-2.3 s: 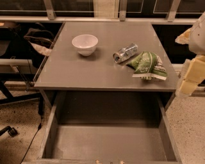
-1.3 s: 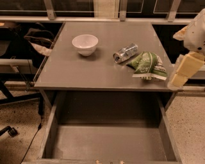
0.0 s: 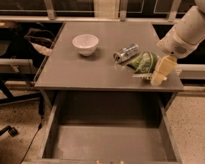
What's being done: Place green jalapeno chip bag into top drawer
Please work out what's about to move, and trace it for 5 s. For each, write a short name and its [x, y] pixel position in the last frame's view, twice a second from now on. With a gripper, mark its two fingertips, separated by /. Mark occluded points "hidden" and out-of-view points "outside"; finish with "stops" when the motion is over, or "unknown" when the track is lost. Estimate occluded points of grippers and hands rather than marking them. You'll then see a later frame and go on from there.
green jalapeno chip bag: [148, 66] [147, 67] [147, 69] [146, 71] [146, 71] [142, 68] [141, 66] [145, 70] [153, 77] [161, 89] [170, 102]
robot gripper with yellow fingers: [157, 45]/[153, 84] [155, 52]/[153, 78] [152, 59]/[152, 71] [150, 64]/[151, 66] [150, 64]/[151, 67] [146, 59]/[147, 62] [146, 56]/[147, 60] [150, 58]/[151, 63] [158, 63]/[159, 68] [168, 77]/[168, 82] [177, 90]/[177, 95]

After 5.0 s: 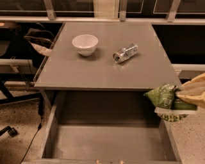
green jalapeno chip bag: [170, 102] [166, 102] [167, 101] [162, 110] [157, 119] [153, 127] [150, 133] [149, 137] [148, 139] [146, 140] [141, 141]
robot gripper with yellow fingers: [177, 90]/[177, 95] [171, 91]/[171, 95] [172, 90]/[171, 94] [168, 100]/[167, 104] [163, 109]/[162, 113] [159, 119]/[158, 122] [155, 126]/[154, 129] [152, 131]/[150, 134] [150, 134]/[148, 137] [148, 135]/[147, 138] [146, 135]/[145, 138]

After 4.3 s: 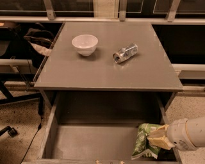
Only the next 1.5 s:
green jalapeno chip bag: [148, 140] [143, 141] [141, 141] [141, 142]
robot gripper with yellow fingers: [149, 135]/[147, 138] [147, 135]/[146, 138] [150, 129]/[145, 146] [156, 121]/[145, 157]

